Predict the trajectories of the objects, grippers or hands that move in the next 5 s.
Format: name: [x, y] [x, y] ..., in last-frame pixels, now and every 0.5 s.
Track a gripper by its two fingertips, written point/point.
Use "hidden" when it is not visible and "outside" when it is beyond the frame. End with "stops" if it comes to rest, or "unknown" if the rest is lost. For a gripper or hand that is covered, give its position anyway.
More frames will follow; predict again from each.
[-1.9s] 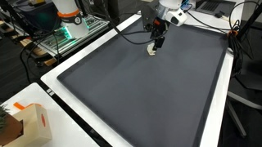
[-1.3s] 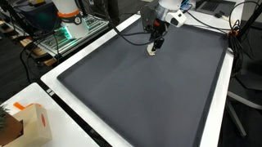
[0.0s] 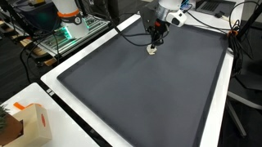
gripper: [152, 48]/[152, 47] [153, 50]/[151, 46] [154, 51]/[150, 41] [155, 51]/[151, 40] [159, 44]/[155, 34] [158, 33]/[158, 21] [150, 31]/[156, 16] [143, 38]/[154, 24] [135, 44]/[149, 33] [132, 44]/[147, 38] [133, 44]/[147, 41]

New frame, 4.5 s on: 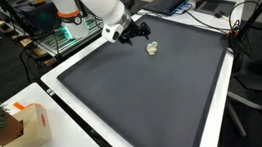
gripper: [132, 44]/[147, 38] [133, 44]/[147, 41] [134, 48]/[147, 46] [135, 50]/[149, 49] [138, 49]/[152, 49] [138, 49]/[154, 50] [140, 45]/[157, 47] [145, 41]/[161, 43] [151, 40]/[164, 43] [157, 39]/[167, 43] [156, 38]/[164, 44]

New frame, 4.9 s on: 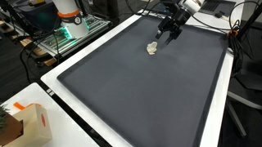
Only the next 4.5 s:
gripper: [157, 39]/[166, 44] [153, 37]/[160, 44] [152, 36]/[160, 43] [152, 35]/[160, 42] [152, 36]/[159, 42] [154, 35]/[161, 40] [158, 34]/[166, 35] [156, 29]/[167, 26] [160, 28]/[171, 22] unknown

